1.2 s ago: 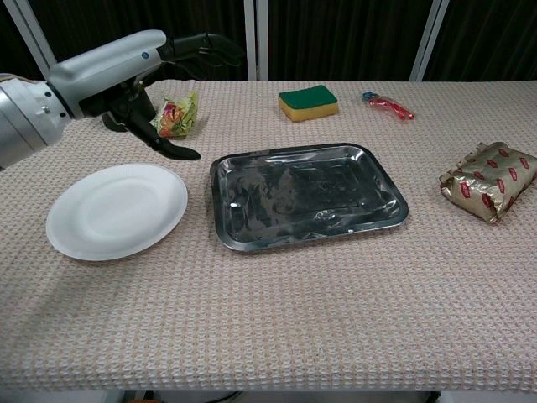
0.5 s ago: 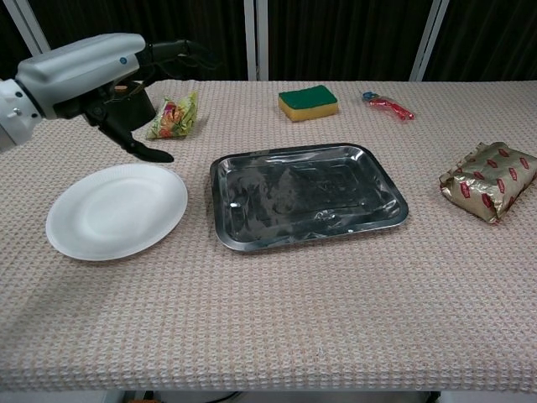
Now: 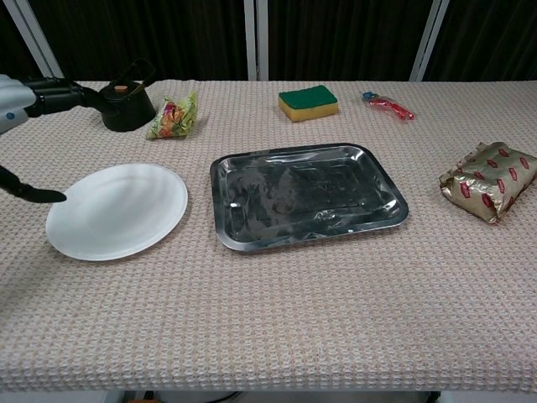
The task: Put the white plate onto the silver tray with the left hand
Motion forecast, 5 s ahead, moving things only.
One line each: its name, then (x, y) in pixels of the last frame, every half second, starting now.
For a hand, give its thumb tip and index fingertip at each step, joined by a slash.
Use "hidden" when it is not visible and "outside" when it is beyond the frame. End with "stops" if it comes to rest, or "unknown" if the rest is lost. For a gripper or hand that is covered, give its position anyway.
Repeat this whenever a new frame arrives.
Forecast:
white plate: (117, 212) (117, 212) (117, 212) (120, 210) (127, 201) (123, 184) (104, 162) (98, 94) (216, 76) (301, 129) (319, 151)
five-fingered robot hand: (65, 198)/(116, 111) (41, 222)/(91, 145) (34, 233)/(83, 159) (59, 235)/(105, 164) (77, 224)/(118, 176) (84, 196)/(108, 183) (74, 161)/(86, 160) (64, 92)/(78, 88) (183, 73)/(195, 66) (269, 114)/(280, 110) (290, 138)/(299, 132)

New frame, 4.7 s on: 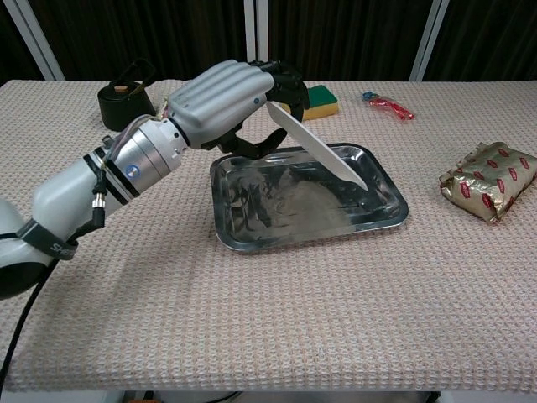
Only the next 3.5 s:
white plate: (316, 146) (321, 154) (302, 170) (292, 185) stops
five-fingered robot hand: (286, 130)/(297, 125) (292, 144)/(300, 137) (268, 165)/(300, 138) (247, 193)/(286, 137) (236, 192)/(282, 116) (217, 172)/(265, 86) (130, 150)/(161, 51) (24, 134)/(30, 22)

